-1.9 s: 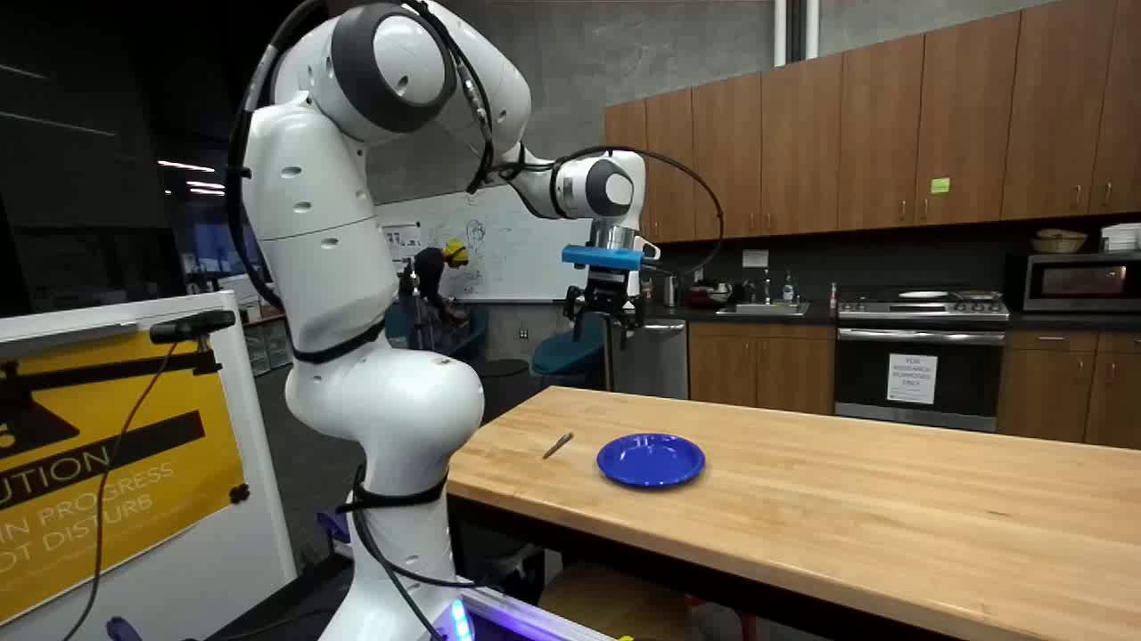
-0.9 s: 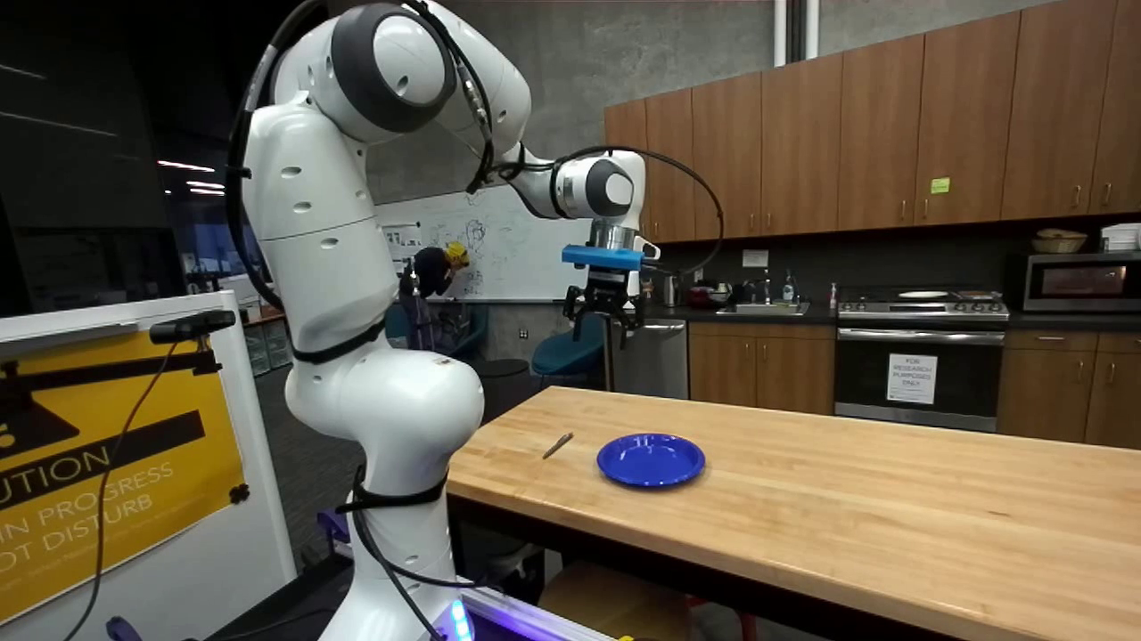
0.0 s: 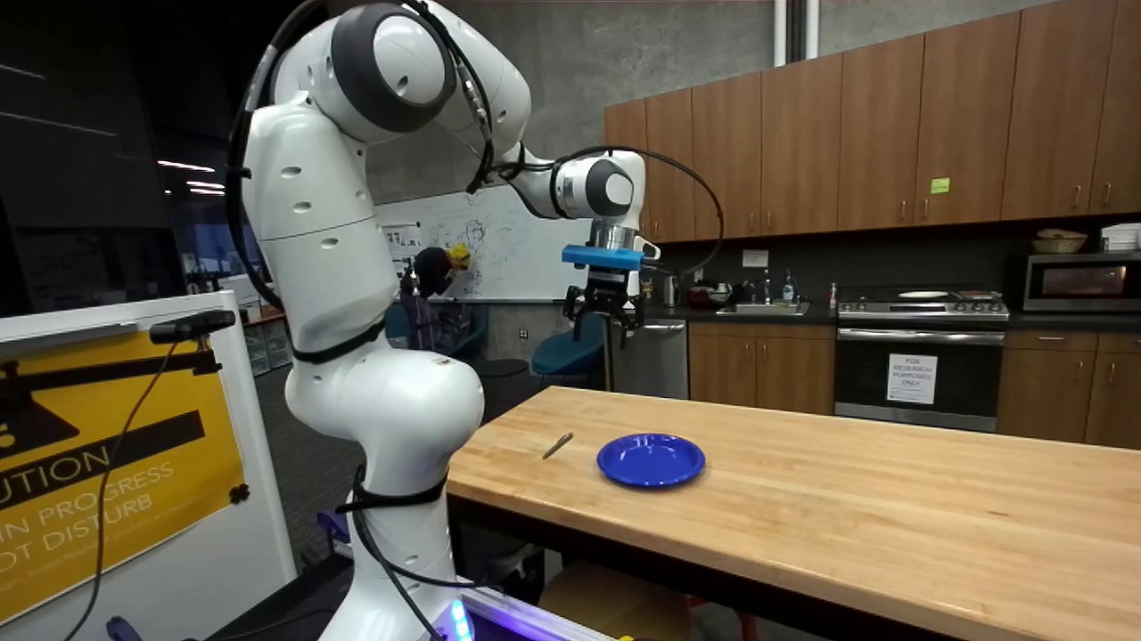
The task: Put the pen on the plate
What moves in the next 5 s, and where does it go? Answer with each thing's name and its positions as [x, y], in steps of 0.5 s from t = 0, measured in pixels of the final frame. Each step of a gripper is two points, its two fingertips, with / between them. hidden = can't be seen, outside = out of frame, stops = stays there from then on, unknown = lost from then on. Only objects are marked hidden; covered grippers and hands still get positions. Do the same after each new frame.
gripper: [622, 351]/[578, 344] [620, 352]/[576, 345] [602, 361]/[559, 355] [563, 377]/[522, 371] [542, 391]/[504, 384] [541, 402]/[504, 394] [537, 406]/[501, 399] [542, 409]/[506, 402] [548, 414]/[513, 407] [553, 422]/[518, 415] [553, 431]/[518, 424]

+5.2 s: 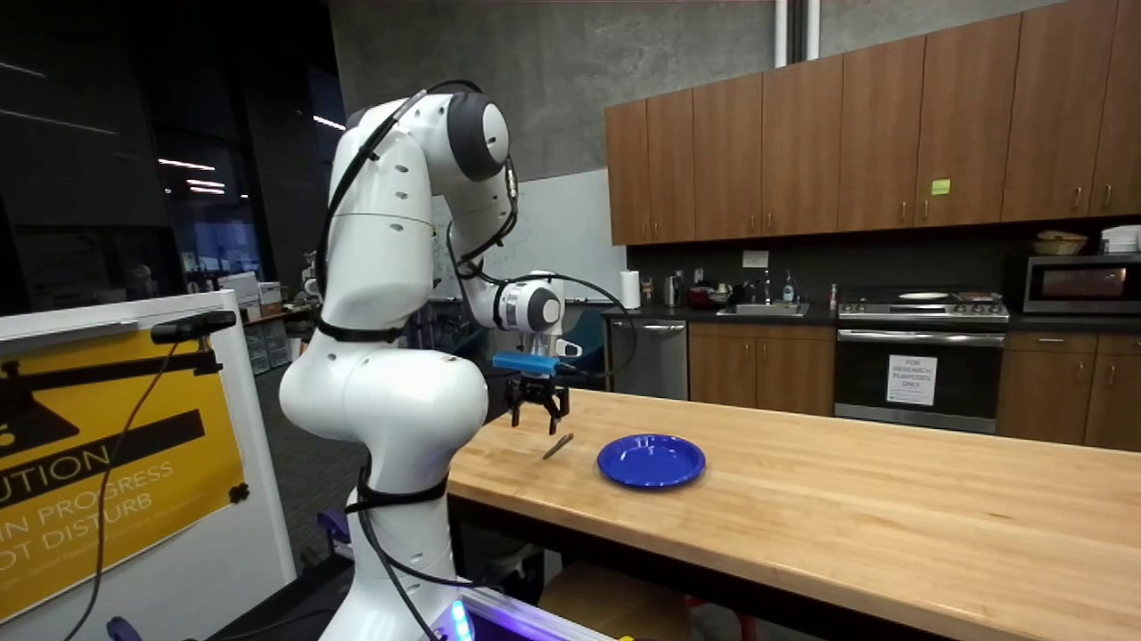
gripper: [552, 435]/[517, 428] [553, 438]/[518, 431] [556, 435]/[521, 429] [556, 437]/[522, 431] [559, 450]/[525, 443] [562, 452]/[528, 446] stops

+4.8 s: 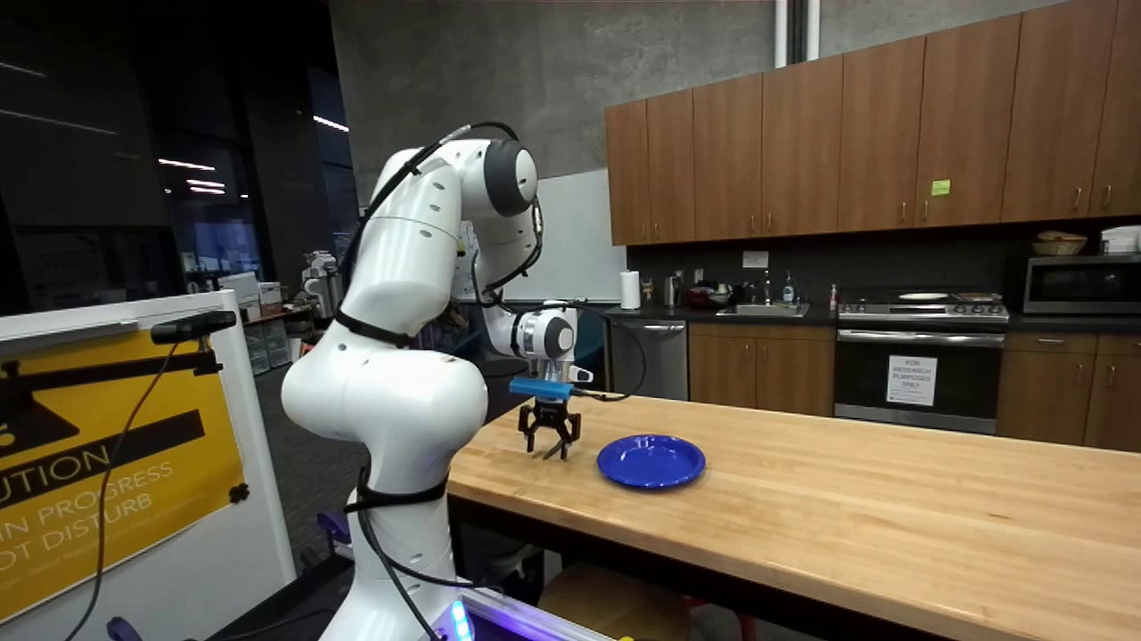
gripper: [563, 458]/[533, 452] [563, 459]/[535, 454] [562, 459]/[553, 458] [561, 459]/[557, 458] [556, 456]/[553, 455] [550, 443]/[546, 442] [549, 435]/[545, 434] [552, 424]/[549, 424] [555, 413]/[548, 413] [561, 424]/[535, 421] [566, 438]/[532, 433]

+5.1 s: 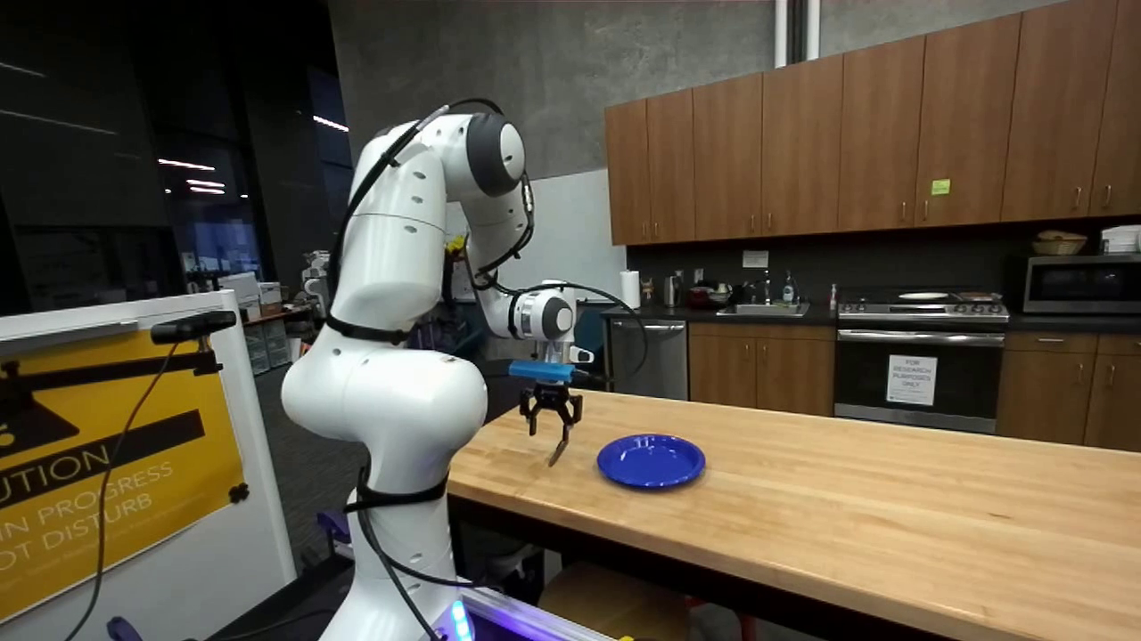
grey pen: [558, 452] [558, 452] [558, 452] [558, 452] [558, 452] [561, 452] [564, 451] [565, 449] [554, 441] [558, 437] [569, 431]
gripper: [565, 441]/[535, 436] [568, 441]/[537, 436] [571, 443]/[536, 437] [571, 449]/[536, 442] [570, 460]/[539, 454] [570, 460]/[556, 457] [570, 459]/[565, 459] [566, 455]/[561, 454] [556, 445]/[552, 444] [558, 443]/[553, 442] [580, 427]/[576, 427]

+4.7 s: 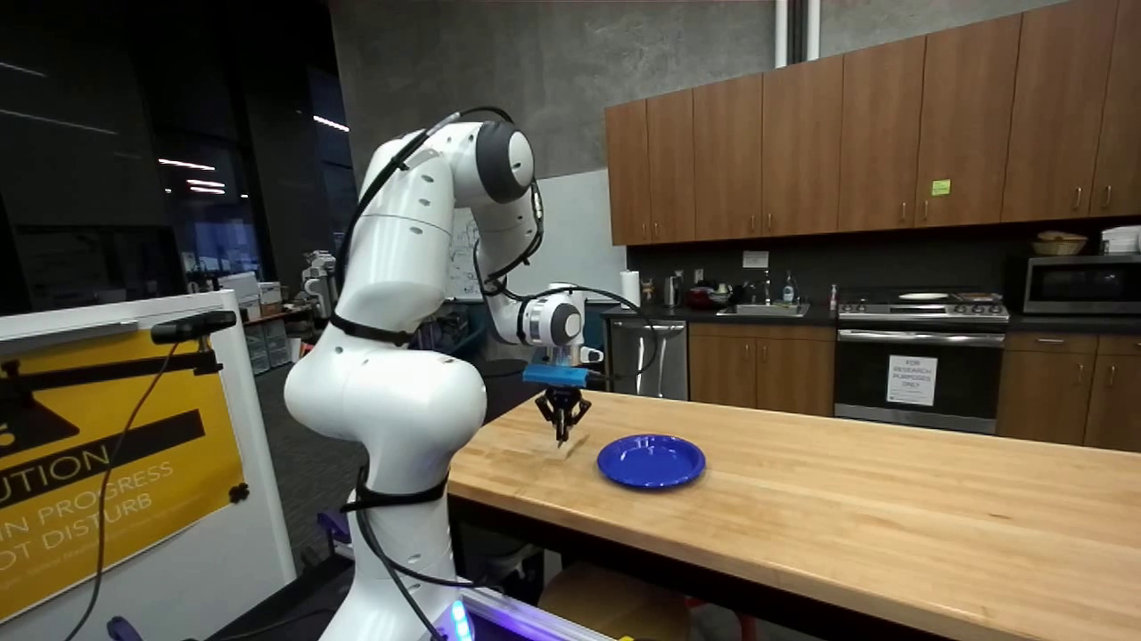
grey pen: [562, 436] [576, 426] [590, 417] [603, 431] [610, 427] [615, 425] [623, 434] [626, 449] stops
gripper: [567, 440]/[562, 439] [588, 417]/[583, 416] [594, 422]/[590, 421] [607, 436]/[603, 435] [613, 432]/[608, 432] [618, 431]/[613, 430] [625, 431]/[618, 429] [629, 432]/[614, 429] [613, 440]/[585, 435] [622, 440]/[588, 433] [627, 431]/[592, 424]

